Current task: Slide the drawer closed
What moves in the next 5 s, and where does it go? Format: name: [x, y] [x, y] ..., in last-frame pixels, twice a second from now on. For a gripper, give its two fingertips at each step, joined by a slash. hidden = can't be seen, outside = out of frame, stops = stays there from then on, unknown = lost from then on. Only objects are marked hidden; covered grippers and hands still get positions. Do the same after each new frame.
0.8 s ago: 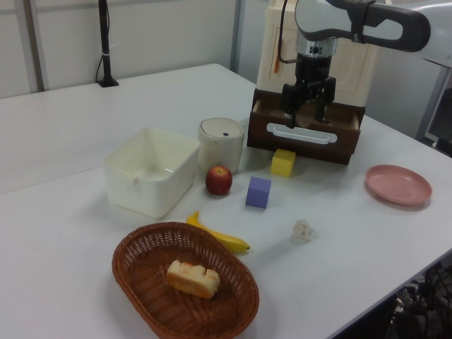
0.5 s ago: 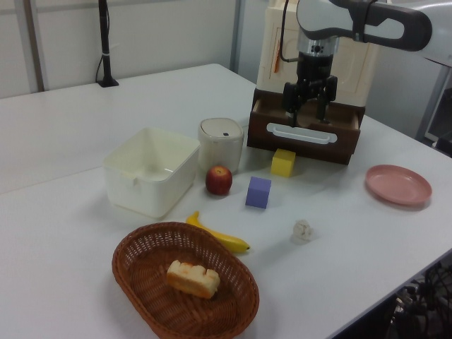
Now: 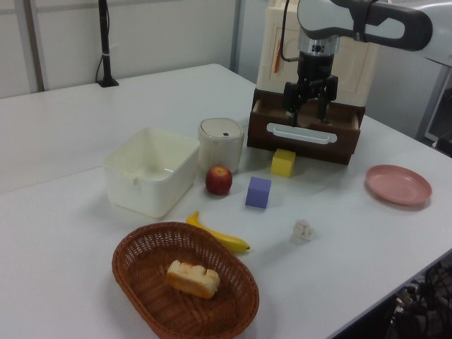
brown drawer with white handle: [305, 124] [305, 124] [305, 124] [305, 124] [305, 124] [305, 124] [305, 124] [305, 123] [306, 120] [307, 116] [307, 113]
black robot gripper: [292, 125]/[321, 119] [297, 128]/[314, 124] [303, 129]/[306, 128] [288, 145]/[291, 144] [286, 147]/[289, 146] [288, 137]/[291, 137] [287, 140]/[290, 140] [287, 140]/[290, 140] [294, 139]/[297, 139] [301, 138]/[303, 138] [305, 135]/[308, 135]

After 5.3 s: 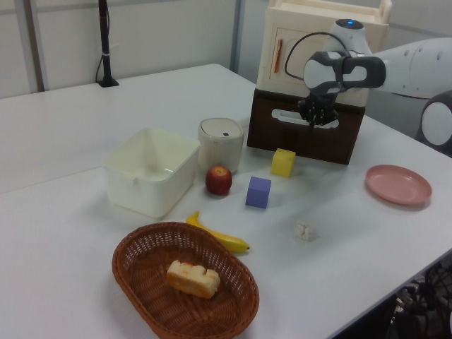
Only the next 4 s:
black robot gripper: [309, 131]/[312, 131] [313, 129]/[316, 129] [315, 129]/[318, 129] [311, 129]/[314, 129] [304, 129]/[307, 129] [266, 138]/[269, 138] [266, 122]/[269, 122] [275, 118]/[289, 115] [279, 115]/[307, 109]

